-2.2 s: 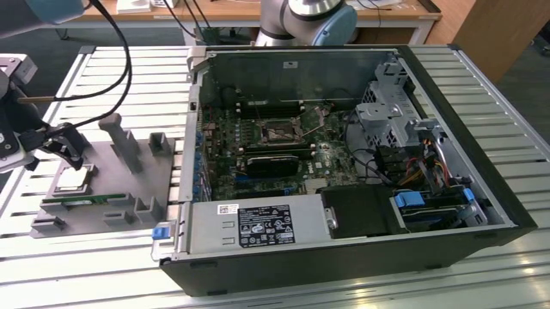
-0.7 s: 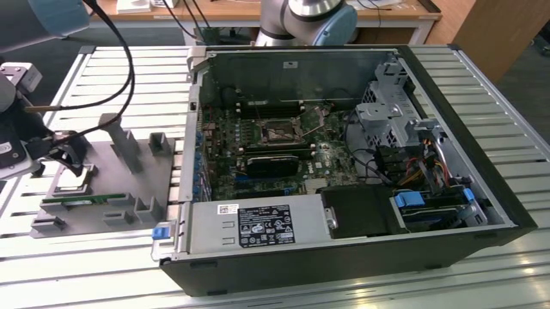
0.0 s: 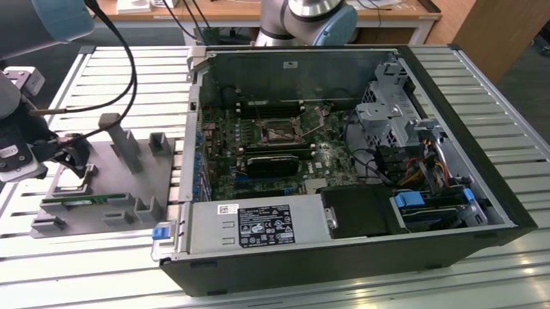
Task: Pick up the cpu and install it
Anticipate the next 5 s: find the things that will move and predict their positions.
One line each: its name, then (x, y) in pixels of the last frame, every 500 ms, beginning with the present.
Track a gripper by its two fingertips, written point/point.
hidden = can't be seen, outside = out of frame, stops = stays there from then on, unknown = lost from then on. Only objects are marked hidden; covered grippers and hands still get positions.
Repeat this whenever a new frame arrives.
gripper: (82, 180)/(46, 181) (82, 180)/(46, 181) (83, 181)/(47, 182) (84, 181)/(48, 182) (86, 182)/(50, 183) (87, 184)/(52, 185) (87, 184)/(56, 186) (88, 185)/(57, 186) stops

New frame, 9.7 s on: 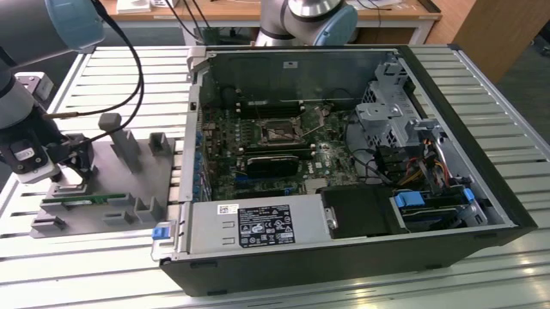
square silver CPU: (72, 176) (71, 174) (70, 172) (69, 171) (67, 170) (66, 168) (65, 167) (64, 166) stops
gripper: (85, 182)/(60, 184) (84, 181)/(59, 182) (83, 180)/(57, 181) (82, 178)/(56, 180) (81, 177)/(55, 178) (80, 176)/(54, 177) (79, 174)/(53, 176) (78, 173)/(52, 175) (77, 172)/(51, 173) stops

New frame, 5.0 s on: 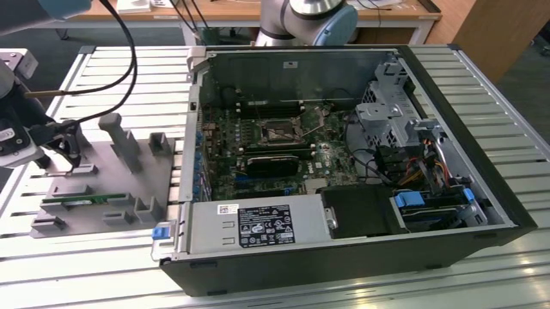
square silver CPU: (61, 162) (60, 161) (59, 159) (57, 158) (56, 156) (55, 155) (53, 154) (52, 152) (51, 151) (49, 149) (47, 148)
gripper: (75, 169)/(48, 171) (74, 168)/(47, 169) (73, 166)/(46, 168) (72, 165)/(44, 166) (71, 164)/(43, 165) (70, 162)/(42, 164) (69, 161)/(41, 162) (68, 160)/(40, 161) (67, 158)/(38, 159) stops

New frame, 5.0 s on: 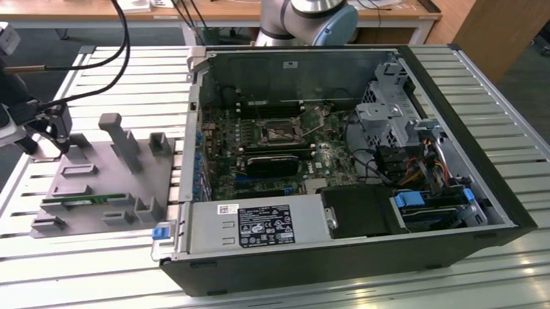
square silver CPU: (47, 148) (46, 147) (45, 145) (44, 143) (42, 142) (41, 140) (40, 138) (38, 136) (35, 134) (33, 131) (31, 129)
gripper: (64, 155)/(35, 157) (63, 154)/(34, 155) (62, 152)/(33, 154) (61, 151)/(31, 152) (59, 149)/(30, 150) (58, 148)/(28, 149) (57, 146)/(26, 147) (55, 144)/(24, 145) (53, 141)/(22, 143) (51, 139)/(20, 141) (49, 137)/(18, 138)

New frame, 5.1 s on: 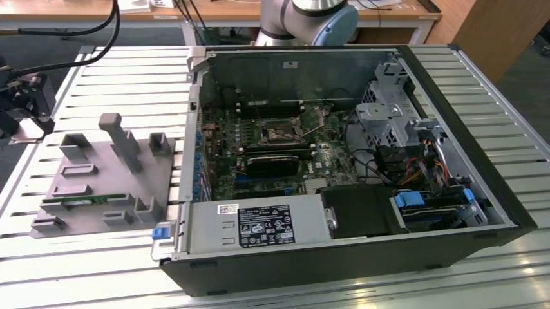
square silver CPU: (31, 129) (28, 126) (25, 123) (22, 120) (19, 116) (16, 113) (13, 110) (9, 106) (5, 101) (1, 96) (0, 88)
gripper: (49, 137)/(17, 138) (46, 134)/(14, 135) (43, 131)/(11, 132) (41, 128)/(8, 129) (39, 125)/(6, 126) (36, 122)/(3, 123) (34, 119)/outside (30, 115)/outside (27, 111)/outside (22, 104)/outside (14, 95)/outside

